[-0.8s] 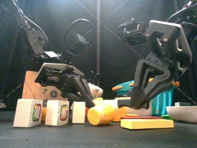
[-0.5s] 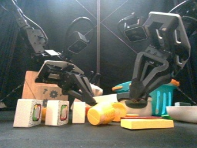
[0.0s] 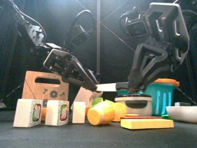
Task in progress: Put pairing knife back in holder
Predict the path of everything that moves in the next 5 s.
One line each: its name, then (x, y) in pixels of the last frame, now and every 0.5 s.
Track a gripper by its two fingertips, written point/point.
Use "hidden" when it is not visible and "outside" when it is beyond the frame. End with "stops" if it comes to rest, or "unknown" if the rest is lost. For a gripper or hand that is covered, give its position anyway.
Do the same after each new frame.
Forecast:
paring knife with white blade and black handle: (116, 87) (117, 81) (119, 76) (120, 71) (119, 64) (118, 56) (118, 54) (117, 62) (113, 71) (110, 75) (109, 76)
robot's left gripper: (97, 81)/(87, 78) (93, 62)/(84, 57) (92, 58)/(84, 51) (89, 52)/(82, 43) (85, 43)/(82, 34) (73, 42)/(69, 32) (71, 45)/(66, 35) (69, 48)/(65, 38) (62, 49)/(58, 39) (58, 51)/(55, 42) (58, 51)/(55, 42)
robot's right gripper: (133, 76)/(137, 81) (136, 69)/(139, 75) (135, 66)/(138, 72) (135, 61)/(138, 67) (127, 44)/(130, 49) (127, 47)/(130, 50) (126, 43)/(128, 46) (125, 49)/(127, 52) (117, 62)/(119, 63) (113, 63)/(115, 64) (113, 64)/(115, 65)

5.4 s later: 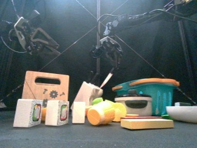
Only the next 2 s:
paring knife with white blade and black handle: (109, 77) (108, 76) (107, 79) (104, 82) (102, 84)
robot's right gripper: (113, 64)/(115, 66) (112, 64)/(114, 66) (110, 67)/(112, 68) (108, 70)/(110, 71) (106, 72)/(108, 73)

